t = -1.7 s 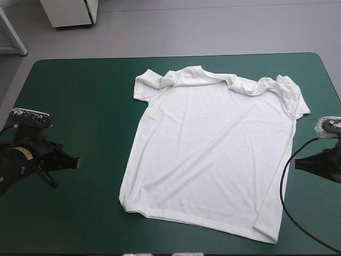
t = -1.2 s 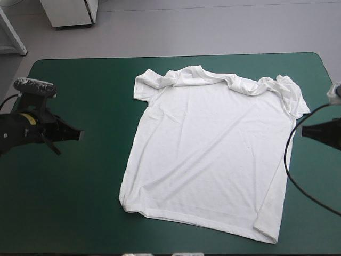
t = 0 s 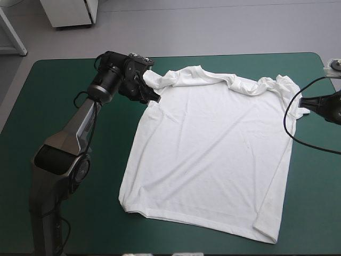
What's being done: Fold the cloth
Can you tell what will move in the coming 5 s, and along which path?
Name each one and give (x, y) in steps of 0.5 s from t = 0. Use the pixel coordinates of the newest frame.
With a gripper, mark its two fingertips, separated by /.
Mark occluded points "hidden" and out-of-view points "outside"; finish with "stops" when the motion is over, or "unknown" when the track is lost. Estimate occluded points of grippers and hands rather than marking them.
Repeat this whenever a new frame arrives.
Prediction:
white T-shirt: (211, 151) (211, 151) (211, 151) (211, 151) (211, 151) (211, 151) (211, 151) (211, 142) (209, 116) (204, 93) (201, 66)
left gripper: (133, 100)/(145, 103) (138, 113)/(150, 118) (147, 118)/(151, 120) (149, 119)/(151, 120) (149, 119)/(151, 120) (149, 119)/(151, 120) (149, 119)/(151, 120) (149, 95)/(151, 96) (134, 55)/(137, 56) (120, 24)/(123, 25) (116, 7)/(119, 8)
right gripper: (319, 111)/(336, 115) (318, 112)/(335, 115) (317, 113)/(334, 117) (307, 122)/(325, 125) (292, 133)/(308, 136) (287, 131)/(298, 134) (287, 133)/(291, 133) (288, 116)/(291, 116) (299, 84)/(302, 85) (304, 58)/(307, 59) (297, 36)/(300, 37)

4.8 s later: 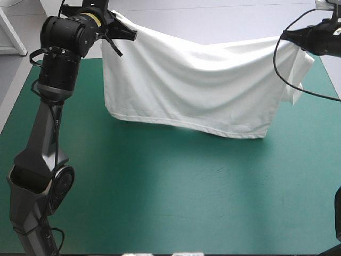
white T-shirt: (199, 82) (203, 48) (202, 93) (202, 102) (200, 122) (199, 144) (199, 147) stops
left gripper: (111, 13)/(115, 14) (122, 4)/(125, 5) (134, 65)/(137, 66) (134, 95)/(136, 96) (121, 142)/(123, 143) (110, 181)/(113, 182) (102, 164)/(114, 167) (91, 145)/(106, 149) (87, 140)/(103, 145) stops
right gripper: (300, 48)/(304, 49) (291, 24)/(294, 25) (270, 75)/(272, 76) (265, 119)/(267, 120) (269, 157)/(271, 159) (273, 188)/(277, 189) (276, 170)/(291, 173) (289, 148)/(308, 152) (286, 145)/(302, 149) (281, 148)/(293, 151) (279, 149)/(286, 151)

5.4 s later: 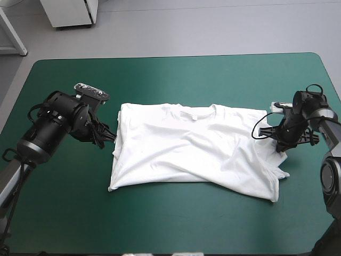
left gripper: (87, 140)/(103, 145) (87, 140)/(103, 144) (87, 140)/(103, 144) (92, 151)/(107, 155) (97, 165)/(112, 169) (103, 179)/(117, 182) (105, 181)/(120, 184) (110, 182)/(121, 184) (118, 183)/(121, 184) (118, 183)/(121, 184) (118, 177)/(121, 178)
right gripper: (277, 151)/(280, 151) (263, 126)/(267, 127) (234, 134)/(237, 135) (238, 145)/(246, 146) (249, 156)/(263, 158) (260, 167)/(280, 170) (262, 169)/(283, 173) (262, 170)/(284, 174) (262, 177)/(283, 181) (259, 193)/(276, 196) (262, 189)/(273, 192)

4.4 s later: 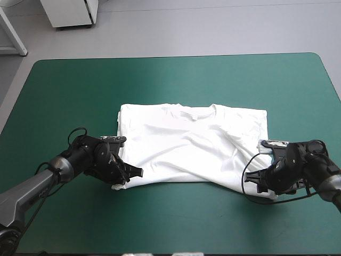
white T-shirt: (194, 147) (194, 147) (193, 138) (192, 130) (193, 123) (194, 120) stops
left gripper: (118, 183)/(121, 184) (118, 183)/(121, 184) (117, 161)/(120, 162) (115, 138)/(119, 139) (120, 115)/(123, 116) (126, 108)/(129, 109) (128, 108)/(135, 109) (135, 102)/(147, 105) (164, 106)/(173, 109) (185, 120)/(188, 121) (186, 124)/(189, 124)
right gripper: (258, 192)/(277, 195) (262, 196)/(274, 199) (261, 172)/(270, 175) (261, 149)/(265, 150) (262, 122)/(265, 123) (255, 111)/(258, 112) (248, 110)/(255, 111) (250, 103)/(264, 104) (262, 99)/(276, 101) (269, 102)/(283, 104) (262, 118)/(279, 124)

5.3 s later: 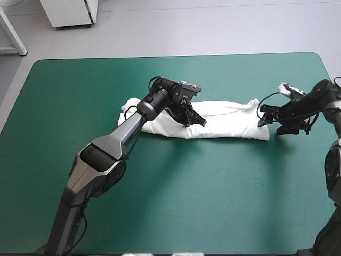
white T-shirt: (194, 119) (194, 119) (193, 119) (189, 113) (184, 107) (182, 106) (166, 110) (160, 113) (157, 117) stops
left gripper: (186, 125)/(189, 126) (186, 125)/(189, 126) (186, 125)/(189, 126) (186, 125)/(189, 126) (186, 125)/(189, 126) (167, 107)/(169, 108) (124, 135)/(127, 136) (111, 151)/(114, 152) (105, 162)/(108, 162) (107, 162)/(111, 162) (109, 163)/(112, 163)
right gripper: (258, 126)/(277, 134) (248, 124)/(265, 129) (247, 125)/(253, 127) (239, 105)/(243, 107) (226, 90)/(229, 91) (221, 89)/(223, 91) (177, 91)/(179, 92) (149, 97)/(153, 99) (130, 104)/(137, 106) (154, 98)/(169, 98) (181, 108)/(196, 108)

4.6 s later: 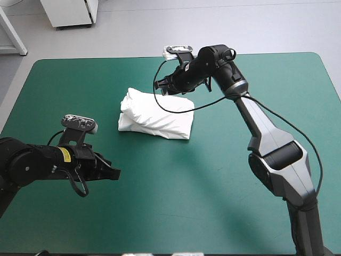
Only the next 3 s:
white T-shirt: (157, 115) (157, 115) (157, 115) (158, 115) (207, 115) (252, 117) (289, 123)
right gripper: (163, 94)/(179, 94) (189, 114)/(204, 113) (184, 125)/(198, 125) (184, 125)/(188, 126) (235, 121)/(239, 121) (280, 123)/(284, 124) (317, 135)/(322, 135)

